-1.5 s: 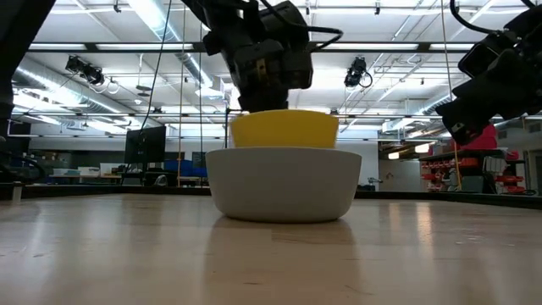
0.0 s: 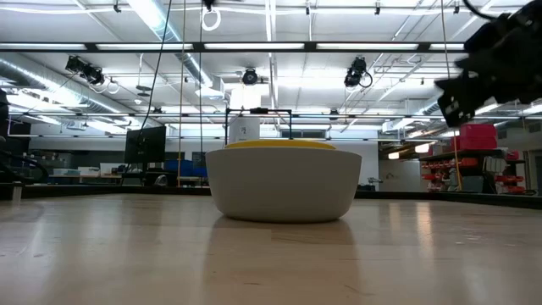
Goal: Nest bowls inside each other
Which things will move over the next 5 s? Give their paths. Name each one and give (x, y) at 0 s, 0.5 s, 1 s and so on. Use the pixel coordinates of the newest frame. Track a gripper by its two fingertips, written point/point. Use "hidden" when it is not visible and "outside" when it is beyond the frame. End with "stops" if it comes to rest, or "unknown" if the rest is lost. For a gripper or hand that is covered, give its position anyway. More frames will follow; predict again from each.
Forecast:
robot's left gripper: (247, 0)/outside (161, 4)/outside (110, 35)/(75, 11) (136, 71)/(115, 52) (142, 91)/(125, 76) (144, 98)/(129, 83) (144, 83)/(129, 66) (143, 80)/(126, 64) (140, 77)/(122, 61) (141, 78)/(123, 64) (145, 81)/(130, 68)
robot's right gripper: (453, 73)/(434, 91) outside (494, 23)/(464, 41) (453, 72)/(435, 84) (446, 85)/(431, 95) (468, 111)/(450, 120) (465, 95)/(449, 103) (473, 71)/(453, 82) (463, 58)/(443, 69) (430, 96)/(419, 102) (430, 100)/(418, 108)

